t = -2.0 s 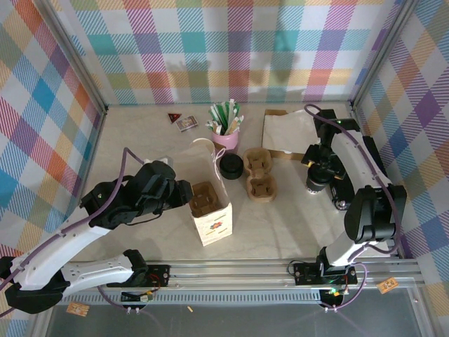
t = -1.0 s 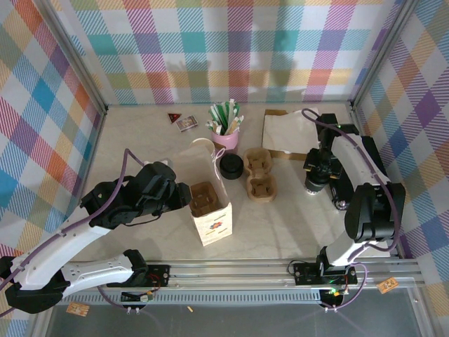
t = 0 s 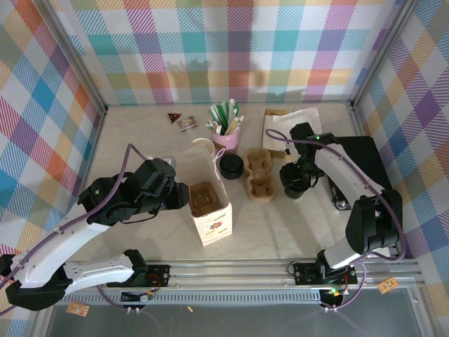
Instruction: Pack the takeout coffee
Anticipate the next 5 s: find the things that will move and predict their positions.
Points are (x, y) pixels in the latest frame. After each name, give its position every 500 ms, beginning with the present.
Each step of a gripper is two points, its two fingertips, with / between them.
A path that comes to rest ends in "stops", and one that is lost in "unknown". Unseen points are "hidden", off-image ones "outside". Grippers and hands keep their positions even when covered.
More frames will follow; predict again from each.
robot's left gripper: (177, 194)/(186, 193) (179, 191)/(188, 191) (179, 190)/(188, 190) (179, 190)/(188, 190) (179, 190)/(188, 190) (180, 189)/(189, 189) (179, 188)/(188, 189) (178, 188)/(188, 188) (182, 188)/(189, 187) (175, 193)/(175, 193) (173, 197)/(180, 196)
robot's right gripper: (288, 183)/(309, 176) (289, 181)/(313, 179) (289, 178)/(311, 180) (289, 180)/(309, 182) (288, 182)/(308, 183) (289, 182)/(306, 181) (288, 182)/(305, 181) (284, 184)/(301, 185) (285, 186)/(302, 186) (287, 179)/(304, 179) (294, 181)/(311, 182)

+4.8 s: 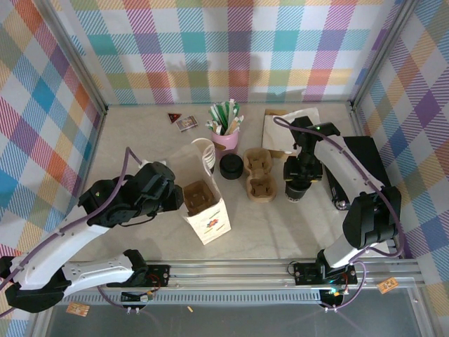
black lidded coffee cup: (297, 187) (300, 192) (298, 188) (295, 186) (294, 184) (295, 176) (299, 176) (299, 179) (296, 167) (281, 152) (265, 150)
white printed paper bag: (199, 194) (197, 194) (199, 194) (201, 194) (201, 194) (201, 194) (209, 193) (210, 198) stops
brown pulp cup carrier: (200, 200) (199, 200) (199, 201) (199, 201) (199, 201) (200, 201) (209, 199) (211, 205) (211, 206) (211, 206) (205, 203)
robot's left gripper: (172, 195)/(179, 194) (169, 196)/(179, 193) (165, 181)/(176, 177) (170, 189)/(179, 186) (172, 192)/(177, 190) (176, 190)/(176, 190) (186, 187)/(186, 187) (186, 193)/(186, 193) (187, 185)/(194, 185) (181, 191)/(186, 191) (180, 189)/(180, 189)
robot's right gripper: (291, 179)/(308, 180) (294, 184)/(311, 184) (291, 182)/(308, 182) (289, 179)/(307, 179) (289, 179)/(306, 179) (291, 168)/(309, 169) (294, 167)/(313, 169) (294, 169)/(312, 175) (294, 159)/(313, 165) (278, 140)/(297, 145) (270, 136)/(289, 141)

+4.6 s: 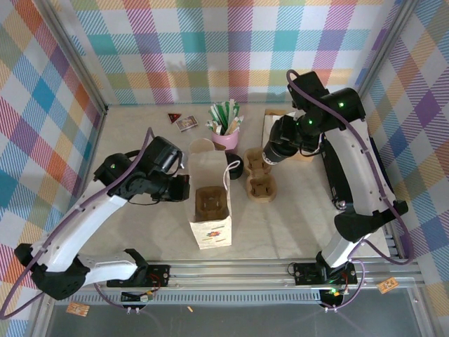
black lidded coffee cup: (278, 150) (261, 150) (245, 151) (230, 156) (221, 161) (220, 164) (218, 169) (215, 175) (213, 180) (208, 186) (206, 189)
white printed paper bag: (210, 199) (207, 198) (204, 196) (210, 197) (217, 199) (216, 197) (215, 195) (215, 194) (212, 192) (208, 190) (206, 191)
brown pulp cup carrier: (211, 206) (204, 203) (197, 200) (202, 202) (209, 204) (208, 202) (208, 201) (208, 199) (207, 197) stops
robot's left gripper: (185, 193)/(186, 193) (182, 183)/(182, 183) (190, 177)/(190, 177) (194, 180)/(194, 180) (202, 180)/(202, 180) (203, 183)/(204, 183) (203, 180)/(204, 180) (199, 180)/(199, 180) (193, 177)/(193, 177) (186, 179)/(186, 179) (179, 179)/(183, 177)
robot's right gripper: (277, 140)/(296, 145) (269, 135)/(287, 141) (254, 138)/(272, 144) (233, 146)/(251, 153) (222, 149)/(241, 155) (221, 156)/(241, 160) (211, 161)/(231, 164) (210, 167)/(230, 168) (206, 173)/(225, 171) (202, 177)/(221, 175) (199, 182)/(217, 178)

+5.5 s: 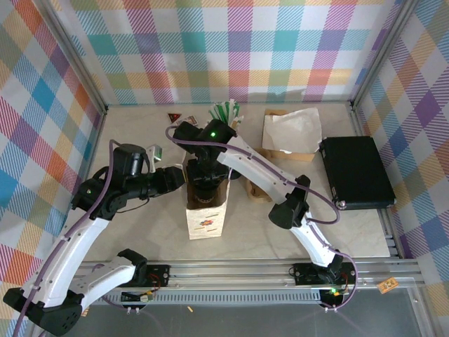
black lidded coffee cup: (206, 189) (204, 187) (205, 190) (204, 196) (205, 197) (206, 198) (207, 199) (206, 198) (205, 197) stops
white printed paper bag: (206, 192) (207, 191) (206, 193) (205, 199) (206, 202) (205, 205) (204, 205) (203, 204) stops
brown pulp cup carrier: (204, 197) (205, 197) (205, 197) (205, 203) (206, 205) (206, 206) (205, 206) (204, 206) stops
robot's left gripper: (173, 181)/(183, 177) (179, 180)/(186, 177) (184, 182)/(184, 182) (185, 192)/(185, 192) (185, 194)/(185, 194) (181, 195)/(181, 195) (179, 196)/(179, 196) (179, 195)/(180, 195) (179, 196)/(179, 196) (177, 196)/(177, 196) (175, 194)/(175, 194)
robot's right gripper: (198, 182)/(216, 178) (197, 180)/(215, 177) (196, 183)/(214, 179) (196, 189)/(214, 184) (196, 191)/(213, 185) (196, 192)/(213, 185) (197, 192)/(214, 185) (197, 192)/(214, 184) (194, 191)/(211, 184) stops

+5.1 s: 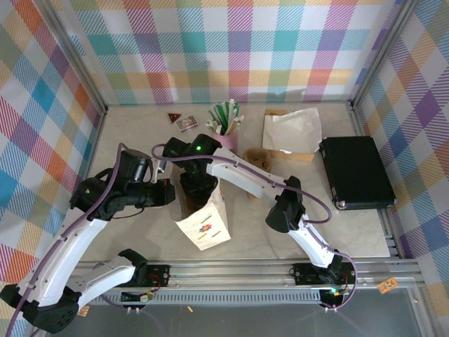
robot's right gripper: (193, 192)/(209, 184) (194, 192)/(210, 184) (194, 192)/(210, 184) (191, 191)/(210, 182) (190, 192)/(213, 181) (190, 193)/(213, 182) (190, 195)/(212, 183) (193, 198)/(213, 187) (195, 198)/(212, 189) (194, 201)/(213, 191) (193, 203)/(213, 194)

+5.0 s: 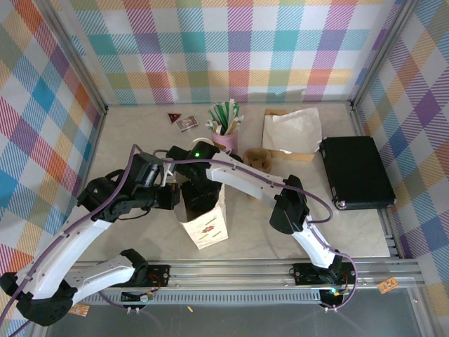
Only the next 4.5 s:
robot's right gripper: (193, 203)/(213, 194) (194, 197)/(213, 189) (192, 186)/(210, 179) (191, 185)/(208, 178) (192, 189)/(209, 180) (194, 191)/(209, 180) (194, 192)/(207, 181) (196, 190)/(209, 179) (199, 195)/(212, 184) (198, 195)/(211, 184)

